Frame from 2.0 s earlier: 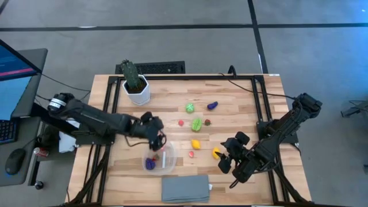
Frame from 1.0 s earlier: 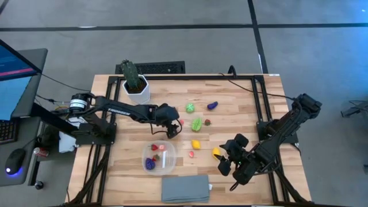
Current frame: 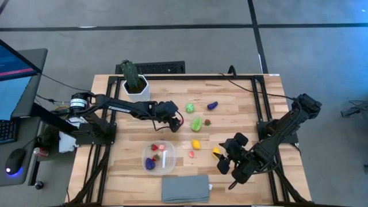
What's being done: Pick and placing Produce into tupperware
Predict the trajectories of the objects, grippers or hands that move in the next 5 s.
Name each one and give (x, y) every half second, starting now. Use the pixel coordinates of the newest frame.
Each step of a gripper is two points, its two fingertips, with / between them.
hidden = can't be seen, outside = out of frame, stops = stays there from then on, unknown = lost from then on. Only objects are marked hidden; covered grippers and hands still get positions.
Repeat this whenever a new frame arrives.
robot's left gripper: (176, 116)/(180, 121) (176, 118)/(181, 122) (176, 119)/(181, 122) (180, 120)/(185, 125) (182, 122)/(186, 128) (182, 118)/(184, 127) (182, 117)/(185, 126) (183, 117)/(185, 126) (183, 121)/(185, 130) (186, 119)/(188, 128) (186, 121)/(187, 126)

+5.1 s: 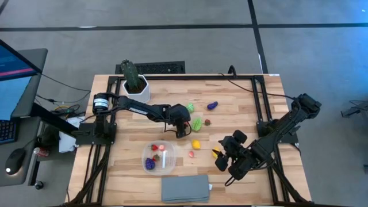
pink toy peach: (185, 125) (184, 123) (181, 120) (174, 125) (164, 143) (157, 146) (153, 149) (156, 148) stops
robot's left gripper: (187, 122)/(187, 125) (186, 122)/(186, 125) (184, 118)/(184, 121) (176, 123)/(176, 126) (166, 140)/(167, 144) (157, 144)/(158, 147) (154, 148)/(155, 151) (157, 147)/(159, 150) stops

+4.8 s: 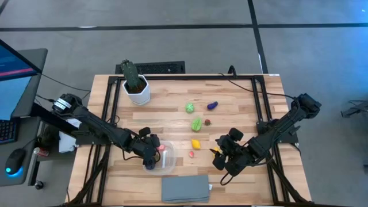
robot's left gripper: (157, 145)/(159, 150) (163, 147)/(164, 154) (155, 133)/(156, 141) (140, 127)/(141, 135) (132, 117)/(133, 124) (130, 113)/(132, 121) stops
robot's right gripper: (210, 149)/(216, 140) (211, 153)/(216, 143) (199, 156)/(203, 146) (185, 161)/(190, 152) (190, 158)/(195, 150) (191, 158)/(195, 150) (190, 160)/(194, 152) (189, 161)/(193, 153) stops

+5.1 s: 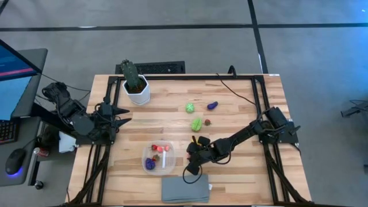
pink toy peach: (190, 157) (190, 157) (185, 156) (174, 148) (168, 149) (165, 151) (165, 150) (165, 152) (168, 157) stops
robot's right gripper: (188, 159)/(190, 154) (187, 159)/(189, 154) (183, 159)/(185, 154) (173, 151)/(175, 146) (168, 153)/(170, 148) (167, 154)/(169, 149) (165, 154)/(166, 149) (163, 155)/(166, 147) (181, 147)/(184, 138) (194, 143)/(200, 135) (194, 144)/(200, 136)

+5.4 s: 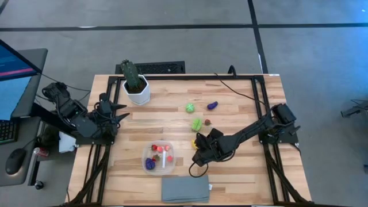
robot's right gripper: (197, 148)/(203, 140) (195, 145)/(200, 138) (192, 145)/(198, 137) (192, 146)/(198, 138) (191, 150)/(196, 143) (193, 150)/(198, 143) (196, 151)/(201, 144) stops

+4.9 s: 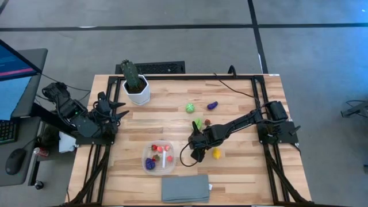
yellow toy lemon: hidden hidden hidden hidden hidden hidden hidden (179, 147) (172, 144) (164, 145) (161, 148)
robot's right gripper: (198, 152)/(203, 144) (198, 152)/(203, 145) (198, 152)/(203, 145) (198, 152)/(203, 144) (198, 151)/(202, 144) (198, 152)/(202, 146) (194, 154)/(199, 147) (184, 153)/(187, 145) (170, 150)/(173, 142) (160, 151)/(163, 144) (159, 153)/(162, 147)

